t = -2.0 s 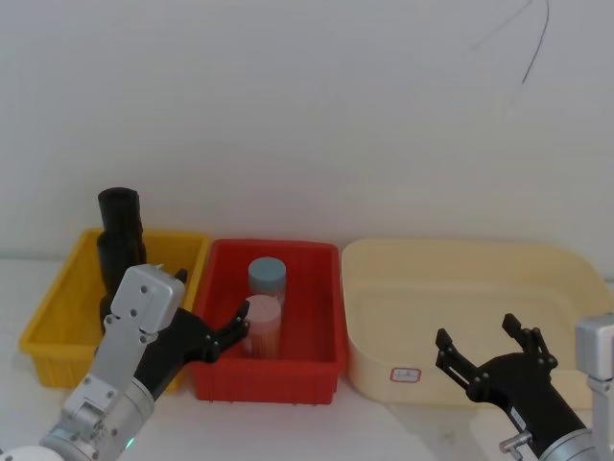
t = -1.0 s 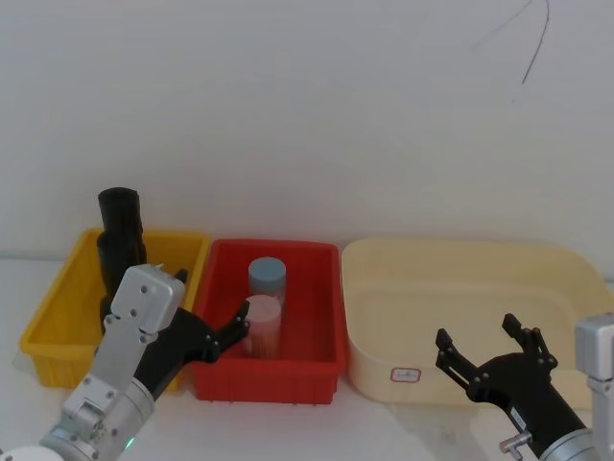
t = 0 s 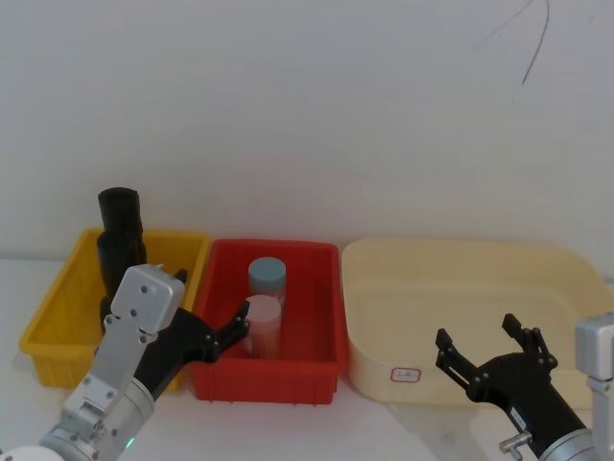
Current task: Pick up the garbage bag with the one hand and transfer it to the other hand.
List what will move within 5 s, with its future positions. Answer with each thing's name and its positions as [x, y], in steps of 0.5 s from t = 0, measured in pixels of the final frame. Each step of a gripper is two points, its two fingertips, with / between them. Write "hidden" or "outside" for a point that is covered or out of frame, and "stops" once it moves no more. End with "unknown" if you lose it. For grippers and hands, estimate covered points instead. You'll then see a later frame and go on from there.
robot's left gripper: [189, 273]/[248, 307] [190, 273]/[249, 307] [176, 276]/[237, 306] [101, 299]/[167, 322] [40, 310]/[108, 332] [15, 310]/[84, 330] [11, 321]/[81, 338] [29, 322]/[96, 333] [71, 297]/[136, 310] [85, 279]/[149, 294] [76, 273]/[140, 287]

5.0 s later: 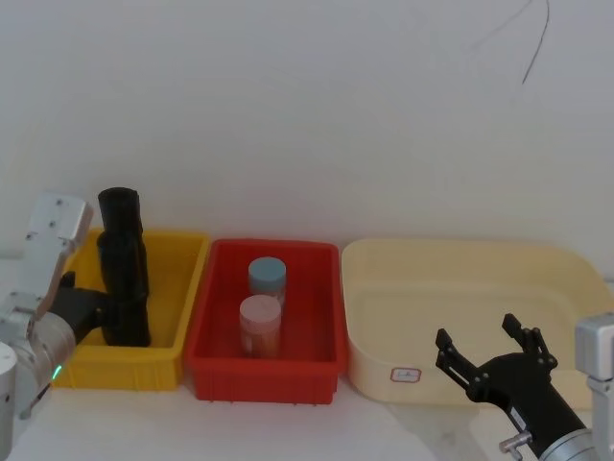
black garbage bag roll: [124, 289] [121, 287] [121, 285] [121, 283] [123, 281] [127, 278] [131, 279] stops
robot's left gripper: [76, 273]/[140, 287] [74, 279]/[137, 293] [74, 285]/[136, 297] [69, 289]/[131, 303] [97, 276]/[155, 291] [116, 273]/[171, 286] [120, 274]/[175, 285] [131, 276]/[166, 283] [136, 277]/[161, 282] stops
robot's right gripper: [440, 333]/[504, 317] [440, 333]/[504, 317] [440, 333]/[504, 317] [440, 333]/[504, 317] [440, 333]/[504, 317] [440, 333]/[504, 317] [440, 333]/[504, 317] [440, 333]/[504, 317] [440, 333]/[504, 317] [440, 333]/[504, 317] [419, 307]/[479, 287]

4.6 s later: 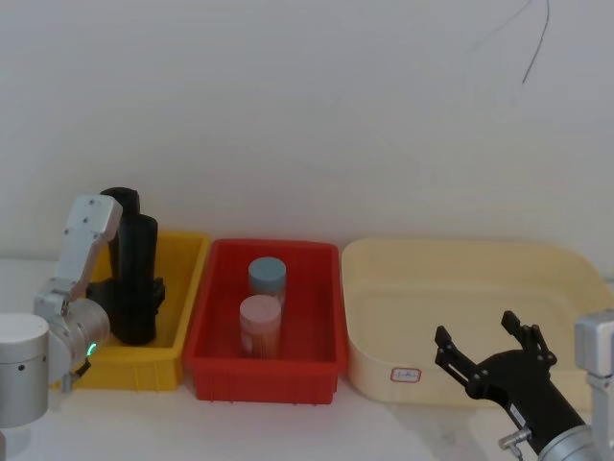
pink-lidded toothpick jar: [261, 327] [261, 327] [261, 327] [261, 327] [261, 327] [261, 327] [261, 327] [261, 327] [261, 327] [263, 325] [274, 318]
robot's right gripper: [440, 330]/[503, 314] [408, 296]/[466, 276] [346, 267]/[396, 248] [291, 270]/[338, 249] [245, 290]/[289, 262] [224, 310]/[267, 276] [232, 320]/[274, 286] [239, 326]/[280, 291] [239, 330]/[281, 297] [243, 326]/[276, 301] [246, 323]/[273, 302]

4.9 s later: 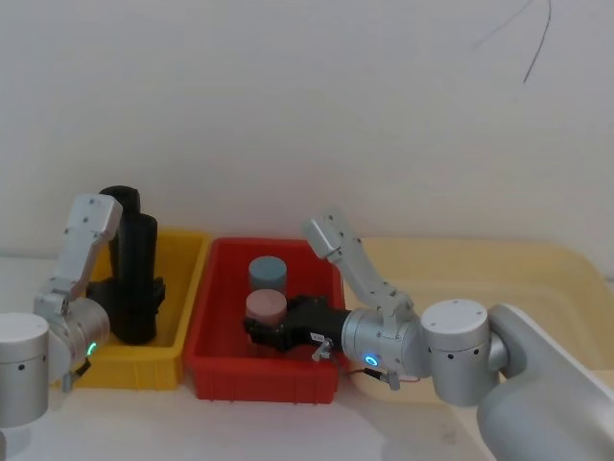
pink-lidded toothpick jar: [266, 324] [309, 298] [351, 272] [394, 246] [477, 248] [563, 261] hidden hidden hidden hidden hidden
robot's right gripper: [246, 323]/[273, 303] [251, 306]/[280, 285] [301, 260]/[333, 240] [373, 242]/[410, 224] [456, 243]/[498, 229] [541, 253]/[589, 243] outside outside outside outside [563, 230]/[607, 223]

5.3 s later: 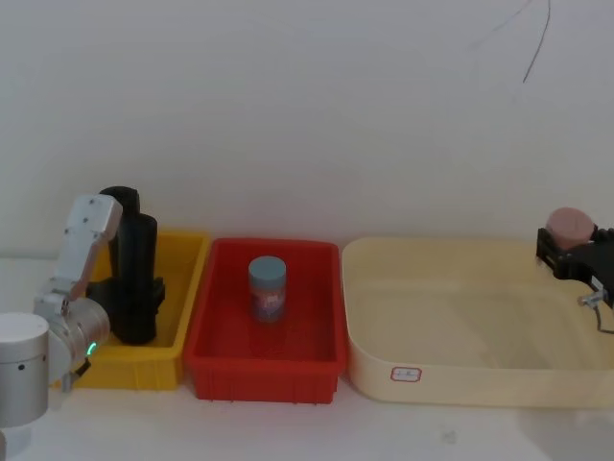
black garbage bag roll: [134, 279] [134, 279] [133, 256] [145, 207] [160, 165] [185, 152] [211, 139] [224, 140] [228, 148] [233, 149] [246, 144]
pink-lidded toothpick jar: [564, 239] [524, 293] stops
robot's left gripper: [137, 277]/[160, 282] [137, 277]/[160, 282] [137, 251]/[160, 257] [142, 190]/[166, 197] [173, 162]/[195, 171] [218, 151]/[237, 163] [243, 136]/[261, 149] [247, 139]/[264, 152] [253, 150]/[269, 163] [257, 150]/[273, 163] [273, 144]/[287, 158]
robot's right gripper: [540, 232]/[581, 224] [520, 238]/[577, 225] [516, 239]/[574, 226] [515, 239]/[574, 226] [502, 235]/[559, 215] [474, 232]/[527, 205] [457, 233]/[507, 201] [441, 232]/[491, 198] [409, 234]/[452, 195] [385, 237]/[423, 194] [349, 226]/[386, 183]

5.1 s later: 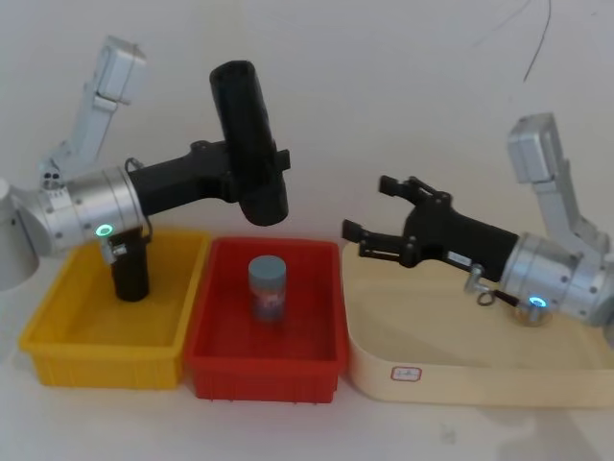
black garbage bag roll: [249, 143] [265, 147] [273, 153] [273, 162] [270, 178] [270, 191] [276, 193] [277, 194] [274, 194] [272, 196] [271, 199]
robot's left gripper: [276, 144]/[290, 158] [292, 150]/[305, 164] [300, 156]/[312, 171] [298, 165]/[310, 180] [291, 184]/[303, 200] [292, 195]/[304, 211] [299, 196]/[310, 214] [299, 196]/[310, 214] [296, 196]/[308, 213] [294, 198]/[305, 216] [293, 202]/[304, 219]
robot's right gripper: [340, 225]/[375, 181] [299, 215]/[328, 169] [278, 213]/[305, 169] [280, 206]/[307, 164] [289, 187]/[315, 145] [282, 172]/[307, 128] [272, 167]/[297, 126] [261, 169]/[286, 128] [247, 174]/[271, 132] [233, 177]/[256, 135] [224, 178]/[246, 135]

